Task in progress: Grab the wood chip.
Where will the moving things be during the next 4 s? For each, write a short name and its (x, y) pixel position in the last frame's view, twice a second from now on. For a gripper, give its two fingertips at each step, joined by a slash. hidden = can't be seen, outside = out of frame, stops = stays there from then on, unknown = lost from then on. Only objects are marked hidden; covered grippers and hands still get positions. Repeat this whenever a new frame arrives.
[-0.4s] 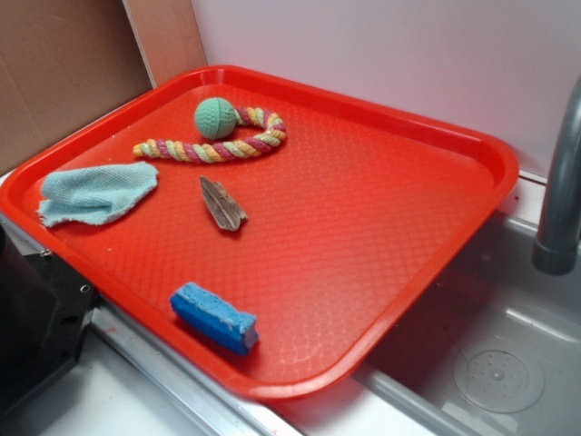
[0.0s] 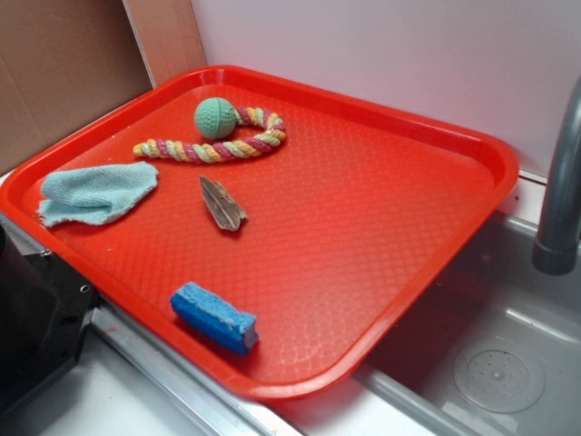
brown wood chip: (222, 205) (222, 205) (222, 205) (222, 205) (222, 205) (242, 202) (240, 204) (194, 119) (162, 53)
robot's right gripper: outside outside (110, 71)/(196, 55) (162, 168)/(237, 157) (191, 205)/(259, 195) (225, 205)/(262, 199) (222, 202)/(251, 198) (206, 111)/(237, 110) (163, 17)/(193, 19)

